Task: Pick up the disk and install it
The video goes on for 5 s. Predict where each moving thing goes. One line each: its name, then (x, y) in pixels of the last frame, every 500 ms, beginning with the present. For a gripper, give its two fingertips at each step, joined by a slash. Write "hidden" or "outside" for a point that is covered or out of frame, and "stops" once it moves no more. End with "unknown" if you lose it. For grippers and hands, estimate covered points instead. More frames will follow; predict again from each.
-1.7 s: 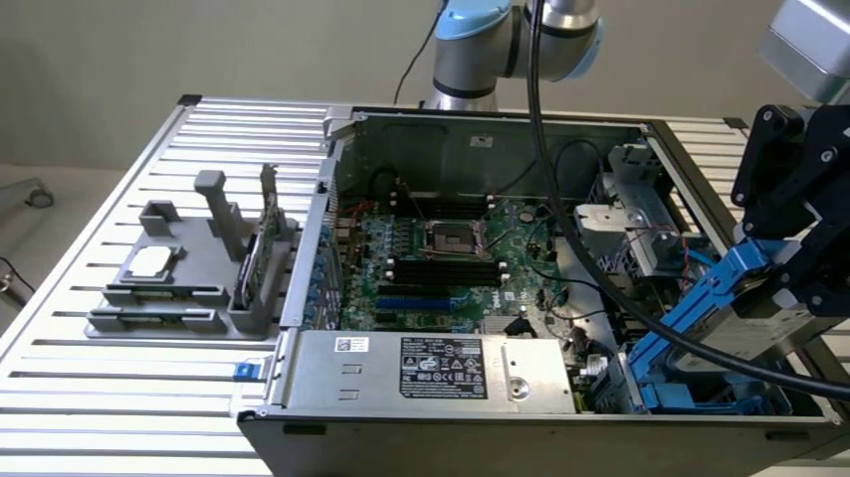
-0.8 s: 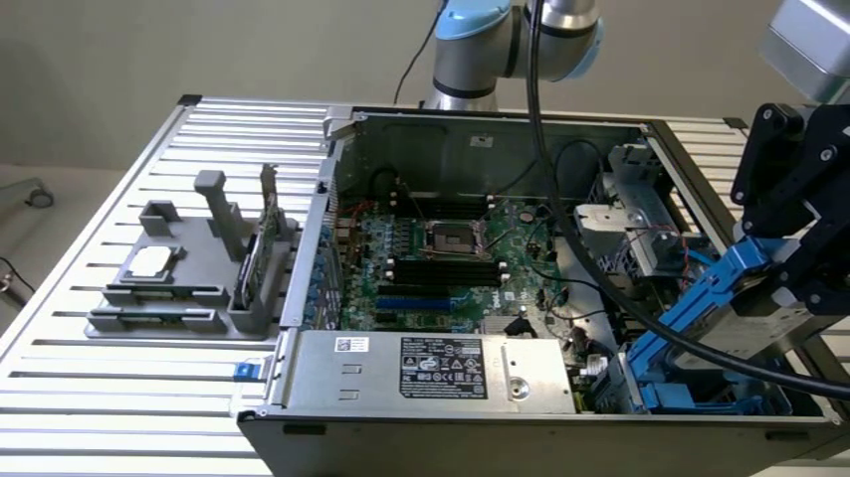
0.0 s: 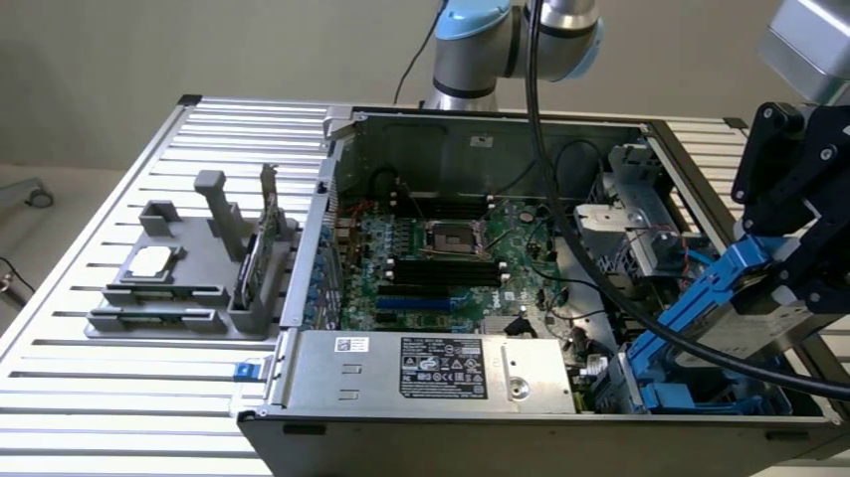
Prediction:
hard disk in blue caddy: (729, 313) (730, 313) (730, 313) (728, 314) (725, 315) (725, 315) (724, 318) (720, 326) (717, 333) (715, 339) (715, 340)

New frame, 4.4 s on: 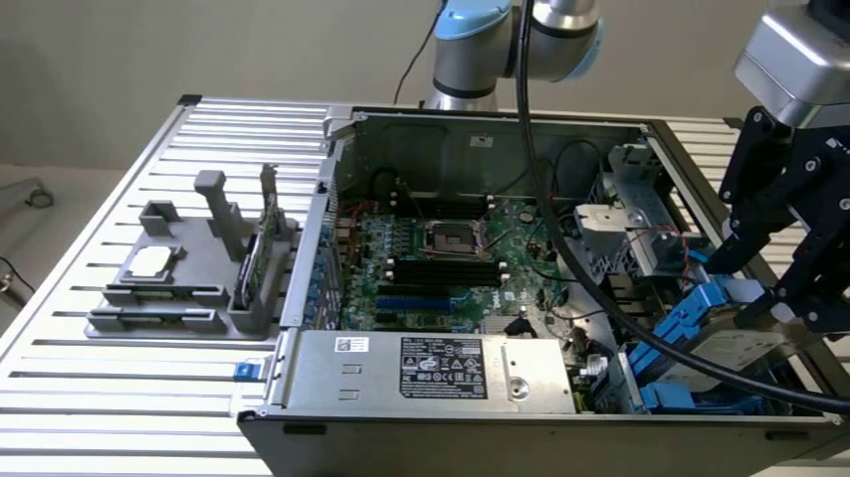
gripper: (715, 285)/(739, 329) (714, 283)/(741, 332) (714, 283)/(741, 333) (711, 287)/(738, 336) (705, 295)/(731, 344) (706, 306)/(723, 340) (708, 308)/(724, 337) (711, 304)/(726, 333) (708, 297)/(723, 326) (702, 296)/(717, 325) (700, 297)/(715, 326)

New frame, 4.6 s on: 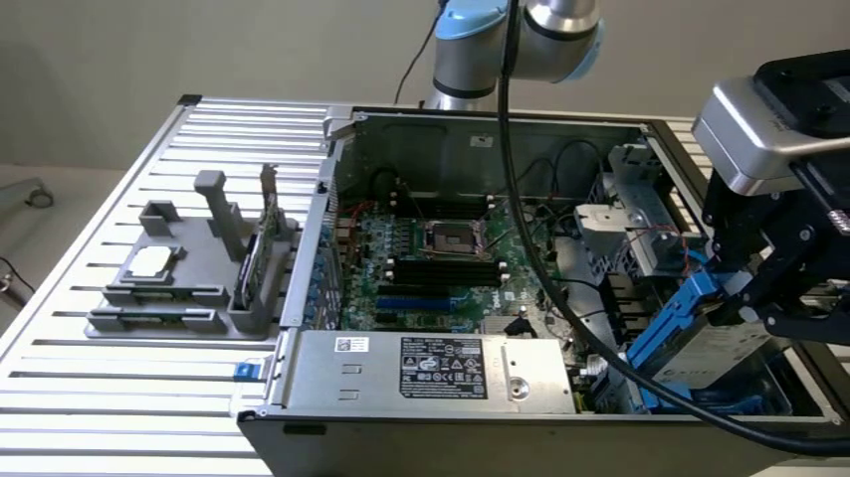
hard disk in blue caddy: (703, 338) (703, 339) (703, 339) (703, 340) (698, 355) (693, 370) stops
gripper: (701, 296)/(716, 325) (700, 297)/(715, 327) (700, 299)/(716, 328) (699, 301)/(716, 330) (694, 293)/(720, 340) (692, 289)/(724, 345) (693, 289)/(724, 345) (697, 294)/(725, 344) (710, 315)/(720, 332) (722, 325)/(723, 326) (719, 332)/(719, 332)

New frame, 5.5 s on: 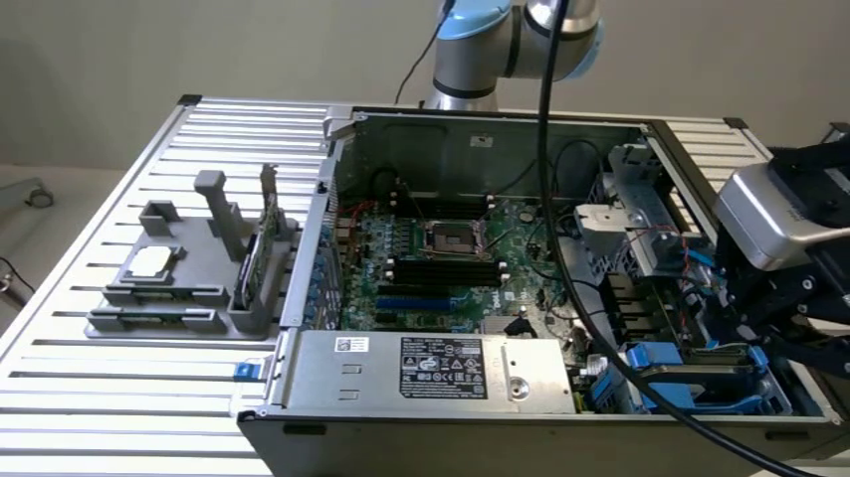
gripper: (715, 337)/(716, 337) (711, 341)/(712, 342) (707, 347)/(708, 347) (703, 352)/(703, 353) (700, 358)/(700, 359) (697, 365)/(697, 366) (695, 371)/(695, 371) (697, 367)/(697, 368) (711, 355)/(711, 356) (724, 343)/(724, 344) (728, 339)/(729, 340)

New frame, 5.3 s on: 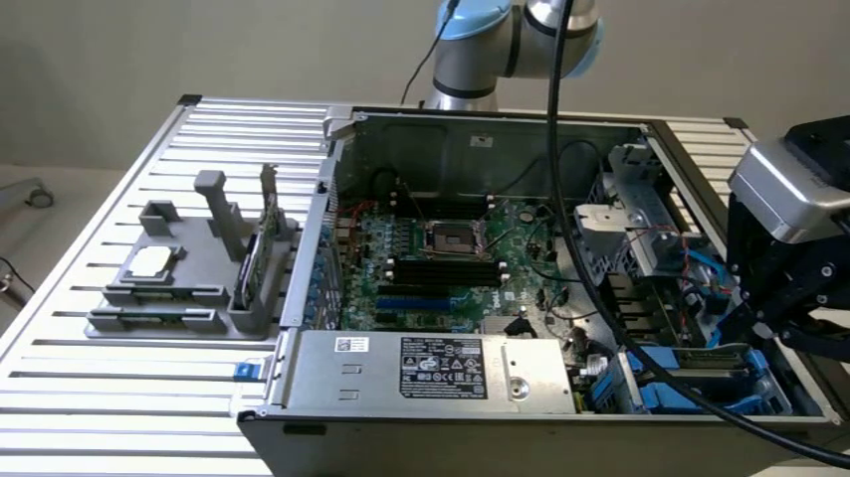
gripper: (728, 339)/(729, 340) (728, 339)/(729, 340) (728, 339)/(729, 340) (729, 339)/(729, 340) (731, 340)/(731, 341) (732, 341)/(732, 342) (731, 333)/(737, 353) (731, 324)/(740, 364) stops

